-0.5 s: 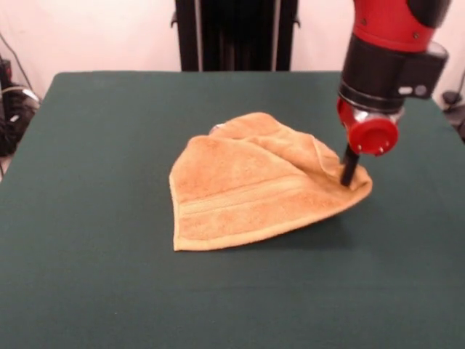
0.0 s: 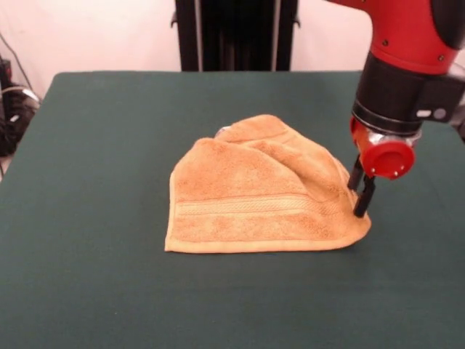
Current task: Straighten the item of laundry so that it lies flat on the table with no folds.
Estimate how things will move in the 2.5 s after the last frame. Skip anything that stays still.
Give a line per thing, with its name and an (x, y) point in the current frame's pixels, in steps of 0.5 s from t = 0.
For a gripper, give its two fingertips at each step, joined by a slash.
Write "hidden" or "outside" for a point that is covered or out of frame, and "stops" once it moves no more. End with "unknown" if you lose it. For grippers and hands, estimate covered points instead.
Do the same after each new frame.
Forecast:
gripper: (352, 212)/(347, 193) (334, 206)/(333, 187) (80, 137)/(105, 127) outside outside outside/(8, 91)

